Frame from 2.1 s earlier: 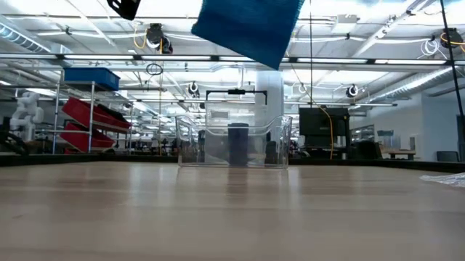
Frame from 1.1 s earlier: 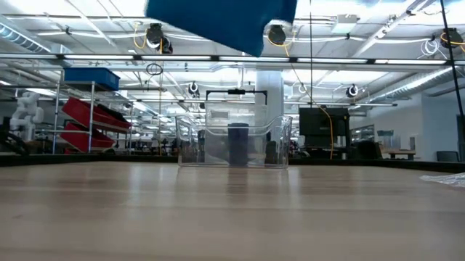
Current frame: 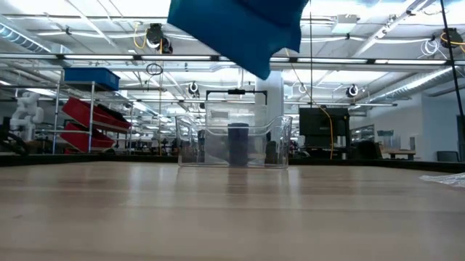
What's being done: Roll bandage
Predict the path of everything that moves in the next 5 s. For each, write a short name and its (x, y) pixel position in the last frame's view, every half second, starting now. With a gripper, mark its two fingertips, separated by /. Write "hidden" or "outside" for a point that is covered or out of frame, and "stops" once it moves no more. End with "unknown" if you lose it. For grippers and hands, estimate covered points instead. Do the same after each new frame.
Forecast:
blue bandage: (241, 23) (239, 24) (245, 20) (280, 15) (254, 64) (226, 99) (215, 100) (194, 100) (176, 101) (179, 104) (204, 107)
robot's right gripper: outside outside outside outside outside outside (295, 16)/(299, 36) outside/(250, 5) outside outside (191, 38)/(191, 38)

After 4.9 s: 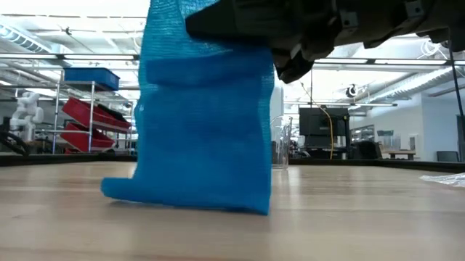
blue bandage: (203, 109) (207, 100) (242, 69) (264, 32) (275, 15) (293, 12) (288, 20) (295, 16) (298, 10) (289, 12) (278, 19)
robot's right gripper: (190, 32)/(190, 32) (212, 54)/(212, 54) (244, 8)/(244, 8) outside outside outside outside outside outside outside outside

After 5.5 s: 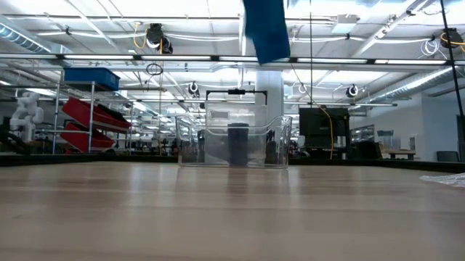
blue bandage: (267, 25) (196, 58) (248, 22) (235, 29) (222, 37) (209, 45) (198, 48) (187, 51) (193, 19) (142, 33) (170, 33)
robot's right gripper: outside outside outside (279, 14)/(274, 23) (289, 8)/(286, 11) outside outside outside (300, 140)/(300, 140) (287, 85)/(287, 85) (286, 2)/(286, 2)

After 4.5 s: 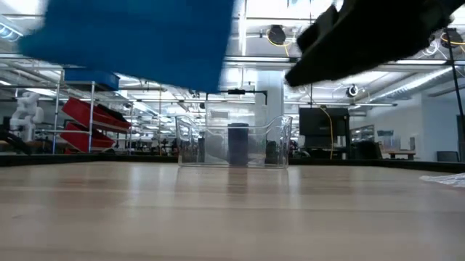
blue bandage: (142, 33) (170, 33) (184, 31) (179, 27) (181, 26) (183, 32) (189, 63) (185, 116) (167, 169) (156, 202) (156, 202)
robot's right gripper: (287, 85)/(287, 85) (286, 2)/(286, 2) outside outside outside outside (236, 35)/(236, 35) outside (255, 52)/(257, 50) (252, 34)/(256, 35) (249, 38)/(253, 40)

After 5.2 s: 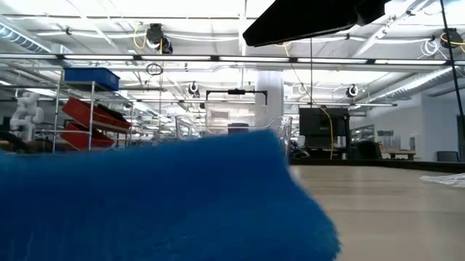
blue bandage: (156, 203) (113, 209) (110, 208) (109, 208) (108, 207) (107, 205) (99, 188) (79, 113) (117, 61) (178, 80) (205, 87)
robot's left gripper: outside outside outside outside outside outside (41, 166)/(41, 167) (84, 54)/(85, 54) outside outside outside
robot's right gripper: (249, 40)/(252, 42) (249, 41)/(252, 42) (249, 41)/(252, 42) (248, 41)/(251, 43) (247, 41)/(251, 43) (248, 42)/(251, 43) (247, 43)/(251, 45) outside/(256, 3) outside outside outside/(279, 3)

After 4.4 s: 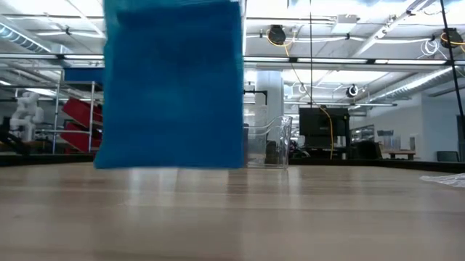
blue bandage: (173, 78) (200, 85) (217, 90) (203, 88) (201, 88) (211, 90) (216, 91) (225, 92) (229, 92) (246, 104) (262, 116)
robot's right gripper: outside outside/(273, 1) (276, 50)/(279, 55) (259, 78)/(259, 80) (241, 62)/(241, 68) (257, 82)/(257, 82) (269, 120)/(268, 120) (275, 189)/(275, 189) (286, 195)/(286, 195) (326, 122)/(324, 117) outside/(290, 7)

